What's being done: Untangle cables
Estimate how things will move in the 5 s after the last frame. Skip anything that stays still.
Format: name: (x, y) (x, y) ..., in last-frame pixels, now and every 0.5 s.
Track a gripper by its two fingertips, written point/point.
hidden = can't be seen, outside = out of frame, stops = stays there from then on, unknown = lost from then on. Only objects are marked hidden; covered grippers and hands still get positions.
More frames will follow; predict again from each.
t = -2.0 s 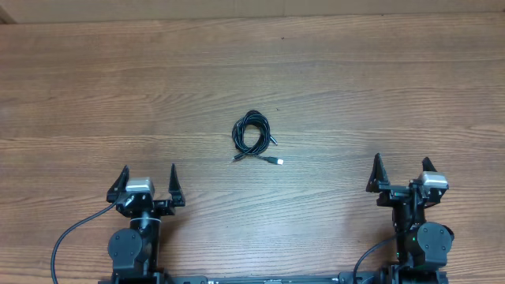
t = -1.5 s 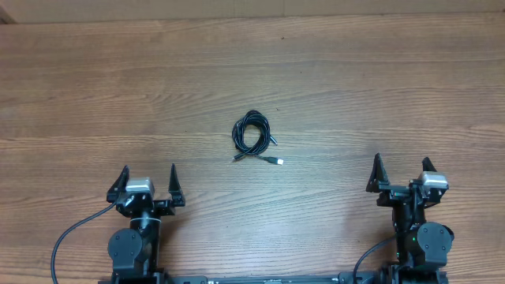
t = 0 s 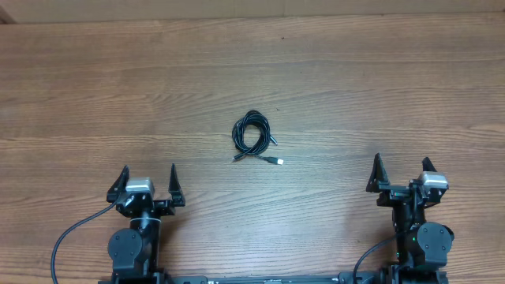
robot's left gripper: (129, 168)/(172, 166) (129, 168)/(172, 166) (136, 166)/(178, 167) (131, 164)/(175, 165) (148, 130)/(190, 135) (221, 101)/(252, 121) (235, 96)/(254, 110) (244, 117)/(248, 121) (230, 128)/(231, 128) (216, 118)/(246, 121) (228, 123)/(238, 129)

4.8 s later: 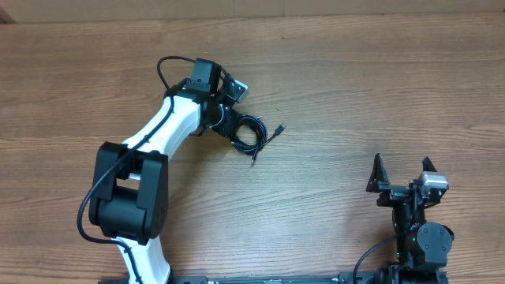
coiled black cable bundle: (249, 135) (248, 135) (243, 123) (237, 123) (235, 125) (236, 127) (234, 121) (241, 120) (257, 128) (275, 138) (287, 146)
robot's left gripper: (227, 119)/(237, 125) (233, 126)/(233, 126) (228, 117)/(228, 117) (205, 111)/(241, 106) (219, 135)/(234, 124) (224, 137)/(224, 136) (215, 129)/(216, 129) (223, 116)/(224, 116) (238, 121)/(239, 121) (261, 131)/(262, 131) (277, 143)/(278, 143)
robot's right gripper: (379, 156)/(423, 159) (379, 156)/(423, 159) (379, 156)/(423, 159) (379, 156)/(423, 159) (379, 156)/(423, 159) (379, 156)/(423, 159) (379, 156)/(423, 159) (348, 169)/(370, 162) (335, 184)/(350, 171) (324, 164)/(335, 159) (305, 167)/(314, 158)

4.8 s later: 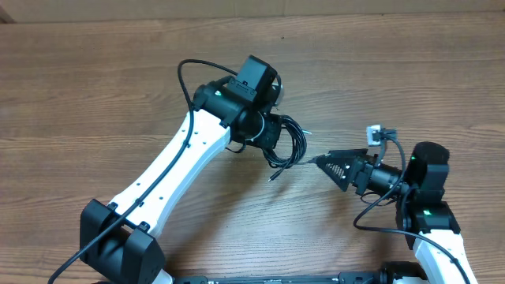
coiled black cable bundle: (286, 144) (290, 149) (294, 155) (294, 156) (279, 156) (279, 156) (278, 155) (275, 149) (275, 143) (290, 144) (292, 147)
robot's left gripper: (271, 138)/(272, 138) (279, 149)/(280, 149) (292, 142)/(292, 142) (288, 145)/(288, 145) (261, 141)/(273, 141) (249, 125)/(278, 129) (256, 141)/(267, 144) (259, 148)/(260, 148) (256, 131)/(257, 131) (272, 138)/(273, 138) (275, 138)/(275, 138)
robot's right gripper: (318, 162)/(327, 154) (304, 161)/(308, 158) (298, 169)/(298, 169) (297, 175)/(298, 173) (306, 168)/(320, 167) (304, 176)/(326, 177) (303, 178)/(326, 179) (301, 179)/(323, 179) (305, 173)/(315, 183) (296, 162)/(305, 171) (300, 157)/(300, 157)

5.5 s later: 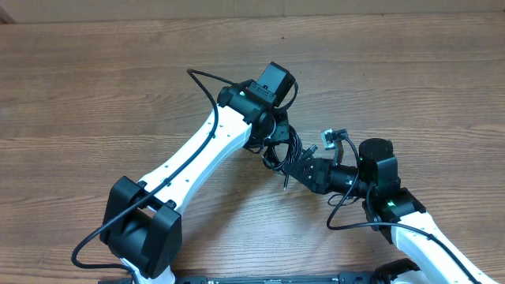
coiled black cable bundle: (284, 151) (252, 117) (254, 144) (259, 149) (265, 153) (271, 157) (271, 149) (252, 167) (248, 170) stops
robot's left gripper: (272, 136)/(273, 135) (237, 116)/(238, 116) (236, 138)/(236, 138) (253, 147)/(253, 147) (262, 148)/(262, 148) (264, 142)/(277, 139) (236, 144)/(267, 128) (223, 140)/(254, 118) (215, 154)/(247, 140) (181, 157)/(224, 145) (210, 170)/(236, 164)
robot's right gripper: (287, 169)/(287, 169) (280, 187)/(280, 187) (280, 172)/(285, 168) (282, 159)/(290, 155) (282, 162)/(282, 162) (277, 165)/(278, 165) (279, 162)/(279, 162) (278, 164)/(288, 165) (281, 166)/(302, 173) (288, 173)/(311, 176) (295, 177)/(320, 181)

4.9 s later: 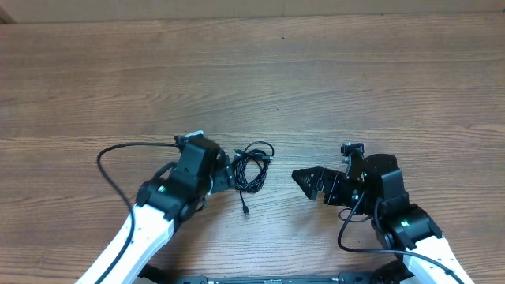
coiled black cable bundle: (249, 170) (249, 170) (248, 170) (254, 163) (278, 154) (274, 148) (270, 142) (271, 145) (267, 153) (271, 155) (283, 161)
robot's left gripper: (202, 175)/(230, 166) (221, 171)/(241, 171) (231, 172)/(232, 172) (236, 161)/(236, 161) (264, 157)/(265, 157) (263, 157)/(263, 157) (253, 125)/(253, 125) (255, 130)/(256, 130) (254, 141)/(254, 141) (258, 145)/(258, 145) (277, 152)/(277, 152)
robot's right gripper: (295, 175)/(319, 178) (295, 180)/(320, 186) (295, 180)/(320, 186) (295, 180)/(313, 188) (285, 172)/(297, 182) (274, 162)/(274, 162) (274, 181)/(274, 181) (269, 178)/(275, 174) (275, 162)/(284, 165) (278, 157)/(279, 157) (285, 158)/(288, 159)

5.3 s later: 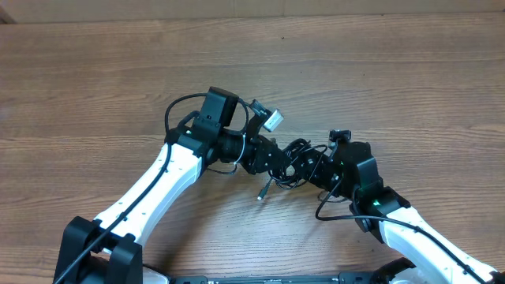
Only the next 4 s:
coiled black cable bundle: (290, 164) (280, 165) (258, 167) (249, 167) (250, 167) (251, 165) (250, 160) stops
robot's left gripper: (289, 161)/(289, 161) (267, 138)/(267, 138) (240, 150)/(250, 143) (218, 165)/(238, 149) (239, 184)/(251, 169) (255, 183)/(257, 176) (254, 170)/(254, 170) (242, 170)/(258, 157) (248, 181)/(251, 159)
robot's right gripper: (291, 156)/(299, 160) (297, 161)/(314, 171) (280, 167)/(303, 179) (281, 174)/(304, 186) (283, 180)/(308, 192) (286, 187)/(312, 197) (289, 186)/(316, 196) (290, 185)/(317, 195) (293, 189)/(322, 200)

